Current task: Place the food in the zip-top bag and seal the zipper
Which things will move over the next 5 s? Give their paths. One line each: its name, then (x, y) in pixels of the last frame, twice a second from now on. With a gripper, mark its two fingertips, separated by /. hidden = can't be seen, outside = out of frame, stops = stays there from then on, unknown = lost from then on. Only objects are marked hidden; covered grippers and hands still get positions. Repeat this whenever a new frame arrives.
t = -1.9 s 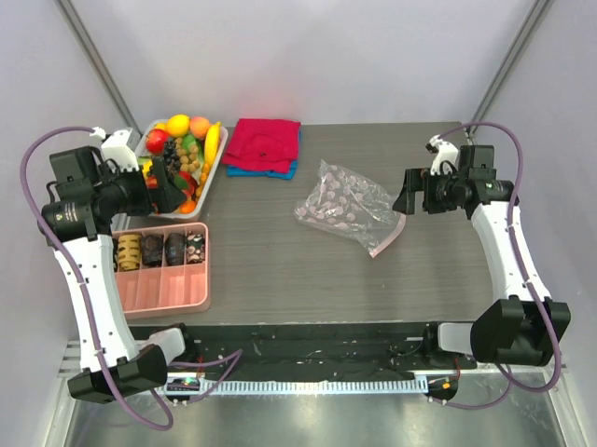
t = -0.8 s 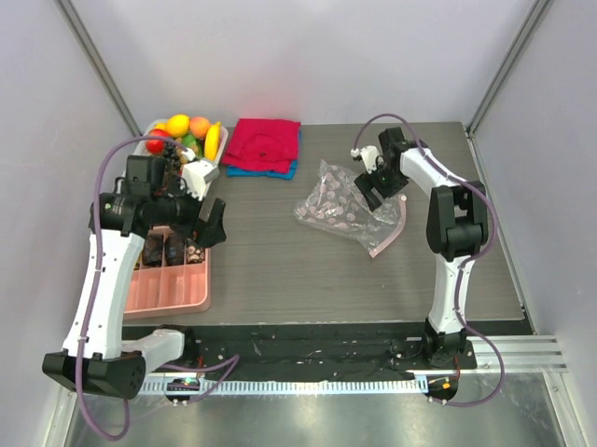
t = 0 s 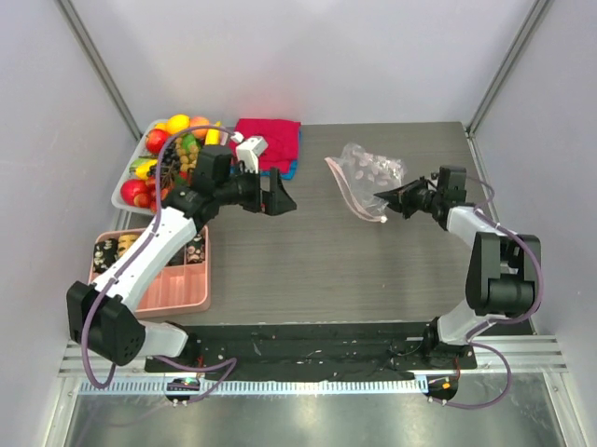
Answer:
clear zip-top bag with pink zipper: (367, 180) (367, 163) (367, 169) (363, 173) (358, 178) (357, 199) (353, 211) (346, 205) (339, 200) (339, 207) (340, 219)
robot's left gripper: (273, 200)/(297, 205) (312, 193)/(329, 191) (320, 188)/(335, 187) (325, 178)/(337, 177) (330, 182)/(331, 182) (331, 202)/(331, 202) (331, 205)/(332, 205) (331, 203)/(331, 203) (320, 197)/(321, 197) (284, 190)/(284, 190) (278, 199)/(293, 202)
robot's right gripper: (376, 196)/(376, 196) (372, 176)/(372, 176) (370, 184)/(370, 184) (368, 186)/(368, 186) (367, 187)/(367, 190) (366, 170)/(384, 174) (353, 206)/(368, 197) (333, 213)/(347, 205) (347, 196)/(347, 196) (352, 194)/(352, 194) (344, 207)/(344, 207)

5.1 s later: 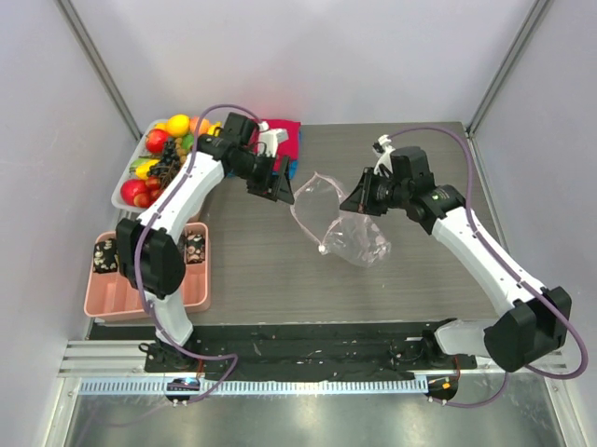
clear zip-top bag with pink zipper: (340, 221) (347, 206) (347, 204) (348, 203) (348, 204) (339, 201) (319, 197) (315, 197) (315, 197) (327, 203) (336, 202)
red lychee bunch with green leaf: (168, 194) (168, 194) (168, 194) (167, 194) (165, 195) (165, 190) (179, 164) (263, 147) (326, 170) (293, 181) (286, 198)
robot's left gripper: (276, 198)/(293, 200) (167, 137)/(192, 130) (155, 158)/(179, 158) (166, 164)/(182, 171) (170, 171)/(175, 173) (169, 166)/(170, 167) (165, 132)/(166, 132) (263, 114)/(263, 114) (319, 133)/(319, 133) (280, 150)/(280, 150) (276, 176)/(276, 176)
robot's right gripper: (344, 206)/(344, 206) (339, 195)/(339, 195) (337, 194)/(337, 194) (335, 194)/(335, 194) (334, 197)/(334, 197) (327, 193)/(327, 193) (317, 184)/(317, 184) (312, 184)/(312, 184) (314, 184)/(314, 184) (316, 183)/(316, 183) (315, 179)/(315, 179)

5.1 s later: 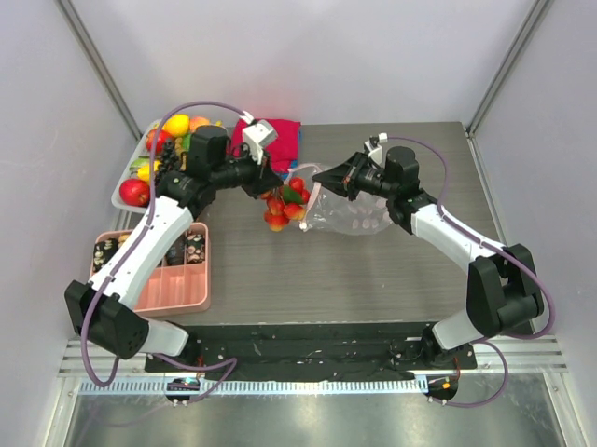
clear zip-top bag with pink zipper: (339, 201) (336, 185) (336, 200) (313, 198) (289, 196) (294, 201) (297, 202) (301, 202) stops
red lychee bunch with green leaf: (285, 203) (290, 216) (294, 223) (293, 219) (291, 215) (305, 234) (306, 234) (309, 233) stops
robot's left gripper: (282, 181)/(282, 181) (296, 196)/(296, 197) (300, 195)/(301, 195) (283, 167)/(283, 166) (273, 170)/(278, 168) (259, 161)/(290, 166) (173, 134)/(204, 135) (158, 149)/(187, 149) (160, 153)/(184, 154) (165, 157)/(175, 157) (164, 151)/(164, 152)
robot's right gripper: (314, 179)/(314, 179) (306, 180)/(306, 180) (302, 189)/(302, 189) (295, 190)/(295, 190) (282, 170)/(282, 170) (300, 172)/(300, 172) (301, 182)/(301, 182) (310, 173)/(310, 173) (308, 179)/(308, 179) stops

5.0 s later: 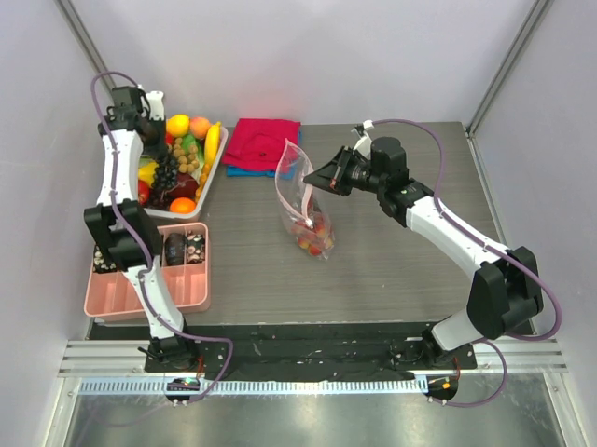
black grape bunch: (165, 170) (180, 141) (233, 132) (297, 168) (293, 196) (297, 214) stops
robot's left gripper: (165, 153)/(165, 153) (163, 127)/(163, 127) (248, 106)/(249, 106) (297, 151)/(298, 151) (285, 178)/(292, 181) (238, 133)/(264, 138) (149, 141)/(175, 136) (122, 169)/(151, 165) (134, 167)/(159, 167) (143, 168)/(167, 169) (145, 173)/(166, 173)

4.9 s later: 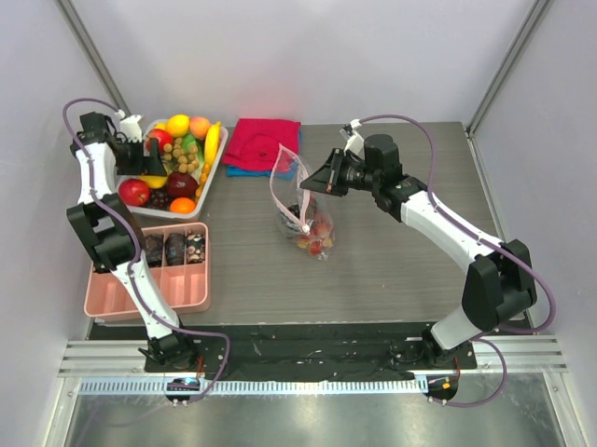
yellow pear: (153, 175) (145, 169) (198, 143) (268, 127) (287, 175) (292, 195) stops
red apple: (134, 192) (132, 192) (139, 193) hidden (145, 195) (145, 195) (145, 195) (145, 195) (146, 191) (152, 162) (254, 135)
robot's left gripper: (144, 173)/(167, 173) (141, 170)/(161, 170) (142, 134)/(164, 134) (261, 122)/(279, 133) (278, 169)/(296, 181) (256, 148)/(284, 164) (136, 172)/(169, 172) (127, 191)/(158, 190) (132, 194)/(160, 193) (133, 175)/(159, 173) (246, 129)/(268, 143)

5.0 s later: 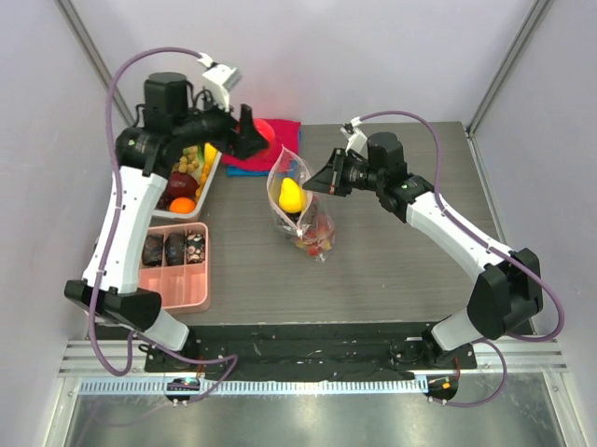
red apple: (259, 134) (292, 187) (317, 219) stops
tan longan bunch: (183, 156) (183, 156) hidden (183, 156) (183, 156) (183, 156) (183, 156) (183, 156) (180, 152) (182, 139) (287, 149)
robot's left gripper: (246, 129)/(268, 143) (284, 176)/(303, 193) (264, 167)/(289, 184) (156, 170)/(186, 166) (144, 168)/(169, 158) (143, 169)/(160, 150) (149, 165)/(158, 147) (155, 161)/(159, 150) (156, 149)/(156, 149) (152, 108)/(152, 107) (271, 121)/(271, 121)

